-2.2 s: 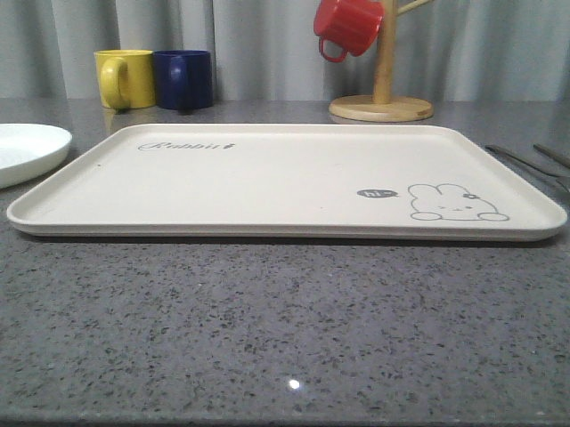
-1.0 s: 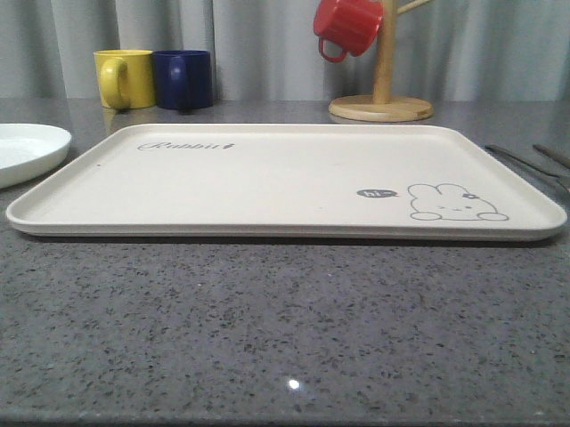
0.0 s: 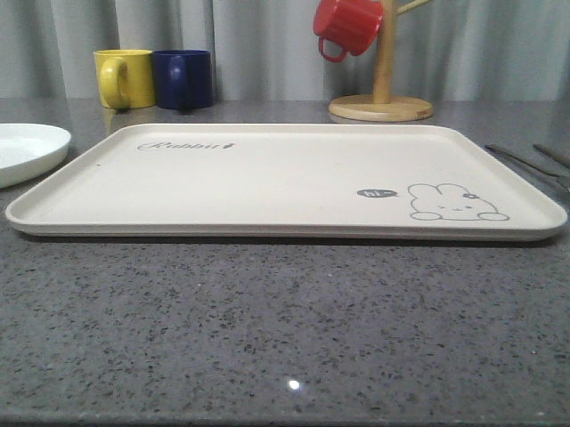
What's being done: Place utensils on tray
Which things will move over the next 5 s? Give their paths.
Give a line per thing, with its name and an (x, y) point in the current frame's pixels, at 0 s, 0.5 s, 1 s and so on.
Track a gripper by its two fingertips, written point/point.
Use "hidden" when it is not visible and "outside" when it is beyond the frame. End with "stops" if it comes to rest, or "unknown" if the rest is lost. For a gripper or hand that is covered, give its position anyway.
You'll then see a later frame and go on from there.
white round plate: (23, 155) (23, 155) (23, 155) (26, 112) (29, 70) (65, 49) (165, 93) (199, 147) (203, 162) stops
robot's left gripper: outside outside outside outside outside outside (68, 13)/(69, 13) (106, 75)/(107, 74) (98, 78)/(118, 71) outside outside

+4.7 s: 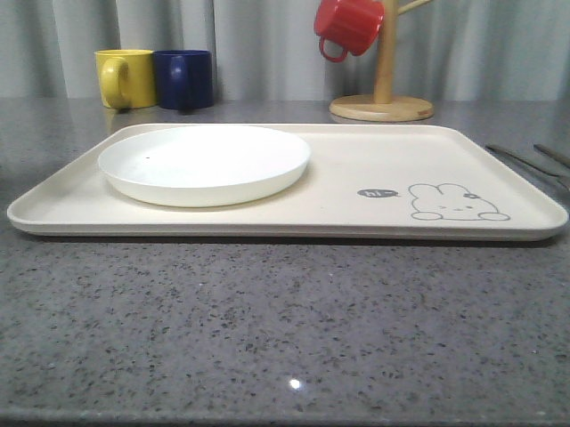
metal fork: (538, 167) (538, 167) (538, 167) (538, 167) (538, 167) (538, 167) (538, 167) (538, 167) (538, 167) (535, 139) (532, 103)
robot's right gripper: outside outside outside outside outside outside outside outside (543, 123)/outside (531, 170)/outside (548, 174)/(554, 174)

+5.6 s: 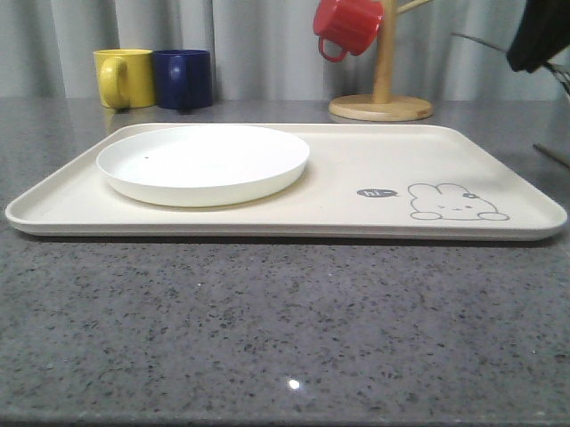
metal fork: (527, 60) (410, 117) (360, 159) (358, 174) stops
pair of metal chopsticks: (556, 157) (556, 157) (556, 157) (556, 157) (556, 157) (556, 157) (556, 157) (547, 150) (525, 135) (503, 119) (460, 142)
robot's right gripper: (517, 61)/(523, 62) (397, 104)/(402, 105) (353, 150)/(358, 151) (348, 160)/(367, 162) (340, 130)/(383, 135) (515, 54)/(562, 55) outside outside outside (520, 77)/(531, 79) (414, 117)/(424, 119)

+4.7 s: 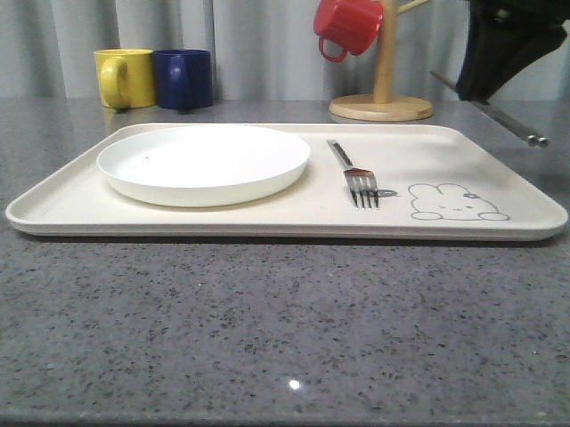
pair of metal chopsticks: (494, 113) (437, 162) (413, 184) stops
metal spoon: hidden hidden hidden hidden hidden hidden hidden hidden hidden (554, 63) (515, 117)
robot's right gripper: (472, 88)/(483, 90) (405, 143)/(415, 145) (395, 158)/(416, 164) (417, 103)/(456, 113) outside outside outside outside outside outside (473, 87)/(481, 88)

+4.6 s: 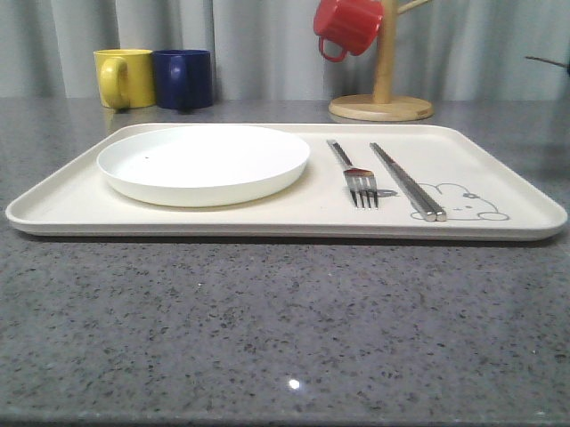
metal spoon: (554, 63) (505, 130) (473, 177) (470, 187) stops
robot's right gripper: outside (458, 103)/(465, 105) (444, 156)/(451, 157) (431, 160)/(463, 165) (493, 72)/(531, 77) outside outside outside outside outside outside

